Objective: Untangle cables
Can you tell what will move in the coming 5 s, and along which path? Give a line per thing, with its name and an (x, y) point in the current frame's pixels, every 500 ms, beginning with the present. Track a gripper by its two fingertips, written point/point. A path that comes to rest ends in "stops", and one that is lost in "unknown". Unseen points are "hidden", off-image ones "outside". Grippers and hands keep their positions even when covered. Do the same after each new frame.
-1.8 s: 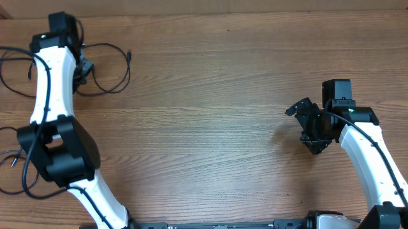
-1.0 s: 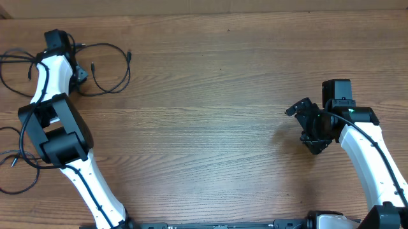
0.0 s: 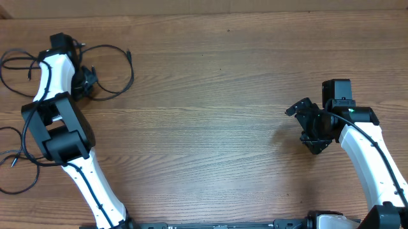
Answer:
robot's left gripper: (89, 95)/(89, 95) (99, 101)/(104, 97) (69, 95)/(93, 70) (65, 103)/(91, 74) (71, 166)/(98, 138) (70, 173)/(96, 144) (73, 175)/(99, 146) (80, 178)/(110, 156) (76, 193)/(107, 176) (79, 207)/(110, 190) (86, 169)/(122, 159)

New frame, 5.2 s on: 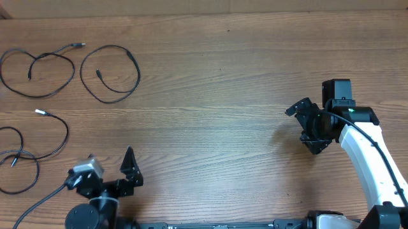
robot's left gripper: (96, 155)/(130, 147) (107, 143)/(140, 138) (116, 133)/(149, 134) stops
robot's right gripper: (288, 114)/(305, 141) (288, 114)/(305, 141) (288, 114)/(305, 141) (288, 114)/(305, 141) (288, 114)/(305, 141) (288, 114)/(305, 141) (288, 114)/(305, 141) (288, 114)/(305, 141) (288, 115)/(305, 141) (289, 119)/(310, 143) (298, 116)/(321, 140)

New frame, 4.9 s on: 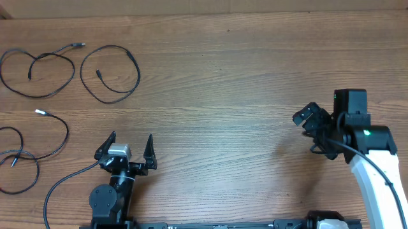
robot's right gripper: (297, 117)/(319, 140) (305, 122)/(329, 145) (320, 131)/(345, 153) (333, 144)/(358, 163) (336, 148)/(359, 167) (333, 153)/(356, 172) (341, 158)/(364, 180) (360, 162)/(383, 176) (331, 123)/(353, 131) (318, 120)/(338, 126) (310, 123)/(332, 130)

